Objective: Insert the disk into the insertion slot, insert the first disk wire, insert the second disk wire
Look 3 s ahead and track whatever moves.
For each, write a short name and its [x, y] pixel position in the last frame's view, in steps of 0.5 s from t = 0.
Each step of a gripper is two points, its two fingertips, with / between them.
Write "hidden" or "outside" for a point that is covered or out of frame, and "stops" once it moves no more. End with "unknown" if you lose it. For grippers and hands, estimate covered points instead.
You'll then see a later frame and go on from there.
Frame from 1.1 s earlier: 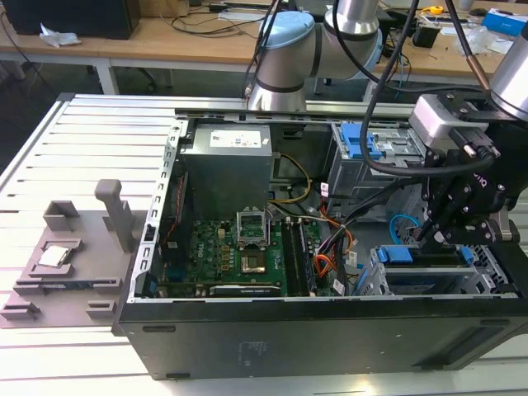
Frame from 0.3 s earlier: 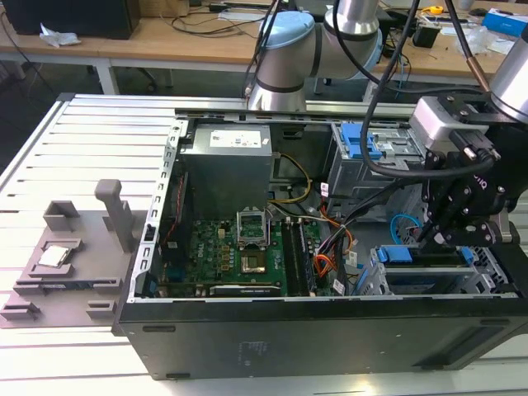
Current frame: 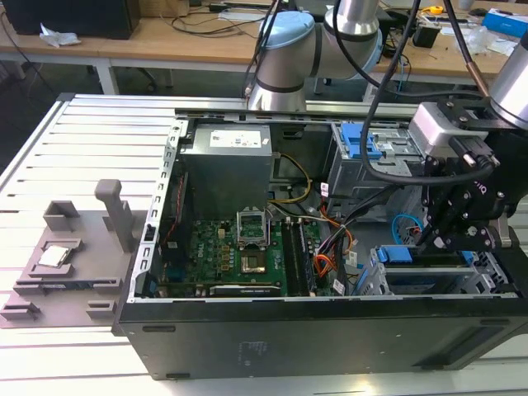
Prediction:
gripper: [425, 244]/[427, 249] [425, 246]/[427, 250] [423, 243]/[428, 253] [428, 236]/[433, 246] [434, 230]/[438, 236] [443, 223]/[443, 223] [444, 222]/[444, 222]

